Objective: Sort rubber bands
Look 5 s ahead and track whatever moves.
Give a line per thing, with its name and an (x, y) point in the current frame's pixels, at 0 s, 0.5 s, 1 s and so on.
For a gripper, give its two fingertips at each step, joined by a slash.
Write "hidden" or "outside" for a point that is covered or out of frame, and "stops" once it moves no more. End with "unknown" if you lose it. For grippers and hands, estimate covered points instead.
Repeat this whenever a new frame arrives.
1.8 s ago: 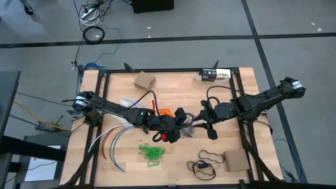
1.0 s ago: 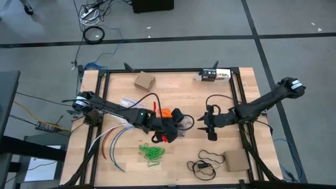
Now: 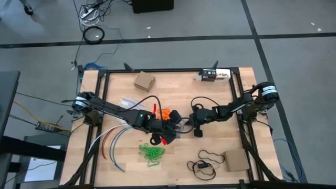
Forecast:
clear bag of dark rubber bands: (181, 127) (182, 127) (183, 128) (184, 128) (184, 129) (184, 128) (185, 127) (187, 125) (189, 123) (191, 121) (193, 121)
robot's left gripper: (177, 128)/(177, 128) (177, 130)/(177, 130) (181, 129)/(181, 129) (183, 127)/(183, 127) (183, 128)/(183, 128) (183, 129)/(183, 129) (184, 126)/(184, 126) (185, 129)/(185, 129) (184, 125)/(184, 125) (186, 116)/(184, 120) (181, 115)/(180, 120)
robot's right gripper: (188, 127)/(188, 126) (189, 121)/(189, 121) (190, 113)/(190, 113) (184, 122)/(184, 122) (190, 126)/(190, 126) (191, 124)/(190, 121) (197, 126)/(194, 117) (194, 131)/(191, 124) (193, 126)/(193, 126) (200, 120)/(200, 120) (202, 121)/(202, 121)

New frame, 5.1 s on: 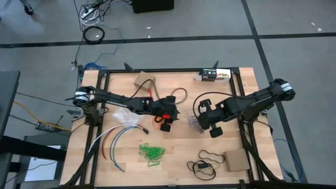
clear bag of dark rubber bands: (194, 121) (191, 123) (192, 125) (191, 125) (188, 123) (183, 122) (179, 122) (179, 123) (179, 123) (180, 122) (183, 121)
robot's left gripper: (180, 114)/(179, 119) (177, 109)/(177, 113) (184, 110)/(183, 115) (184, 114)/(182, 118) (179, 119)/(179, 119) (173, 123)/(173, 123) (170, 120)/(170, 120) (171, 119)/(171, 119) stops
robot's right gripper: (202, 121)/(202, 121) (199, 122)/(199, 122) (196, 122)/(196, 122) (196, 121)/(196, 121) (203, 120)/(203, 120) (201, 119)/(201, 118) (204, 122)/(204, 116) (195, 124)/(196, 118) (190, 123)/(191, 119) (190, 121)/(190, 120) (190, 121)/(190, 121)

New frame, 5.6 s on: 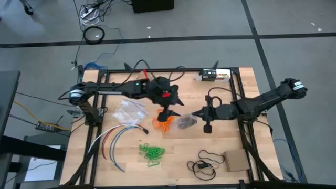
clear bag of dark rubber bands: (187, 120) (186, 118) (185, 117) (184, 115) (184, 114) (185, 113) (186, 113) (187, 112) (185, 111) (186, 111) (189, 112)
robot's left gripper: (184, 105)/(180, 115) (186, 104)/(184, 114) (182, 105)/(181, 110) (181, 110)/(181, 110) (181, 110)/(181, 112) (186, 105)/(184, 111) (188, 106)/(187, 112) (188, 107)/(188, 110) (188, 105)/(187, 107) (184, 106)/(183, 110) (183, 108)/(183, 108)
robot's right gripper: (192, 114)/(192, 114) (190, 109)/(190, 109) (190, 109)/(190, 109) (192, 113)/(192, 108) (193, 111)/(193, 111) (191, 108)/(191, 108) stops

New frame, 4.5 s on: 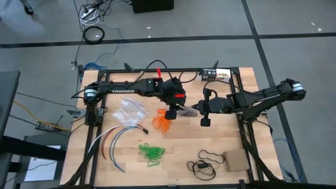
robot's left gripper: (184, 106)/(183, 110) (183, 108)/(183, 108) (180, 106)/(179, 111) (177, 110)/(176, 110) (173, 107)/(172, 112) (171, 111)/(171, 113) (171, 115)/(171, 115) (171, 110)/(170, 114) (174, 109)/(173, 112) (171, 111)/(171, 111) (166, 112)/(166, 112)
robot's right gripper: (192, 107)/(192, 107) (192, 107)/(192, 107) (192, 107)/(192, 107) (192, 107)/(192, 107) (192, 107)/(192, 107) (192, 107)/(192, 107) (192, 107)/(192, 107) (193, 107)/(193, 107) (193, 107)/(193, 107) (193, 112)/(193, 109) (195, 113)/(195, 110)

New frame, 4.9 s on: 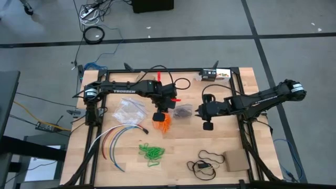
clear bag of dark rubber bands: (182, 111) (180, 110) (172, 109) (175, 111) (176, 112) (176, 112) (176, 112) (175, 111) (174, 112) (175, 111) (176, 109)
robot's right gripper: (195, 115)/(195, 112) (193, 110)/(193, 107) (195, 112)/(195, 110) (191, 106)/(192, 104) (188, 107)/(188, 105) (189, 112)/(189, 110) (188, 110)/(188, 108) (188, 107)/(188, 104) (186, 107)/(186, 105) stops

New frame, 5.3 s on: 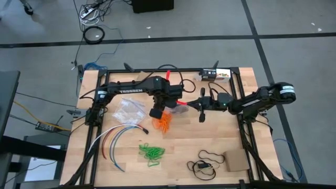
robot's left gripper: (163, 103)/(161, 107) (185, 98)/(183, 107) (187, 100)/(185, 109) (187, 100)/(186, 107) (188, 101)/(187, 106) (187, 104)/(187, 104) (180, 104)/(180, 104) (181, 104)/(181, 104) (185, 108)/(185, 108) stops

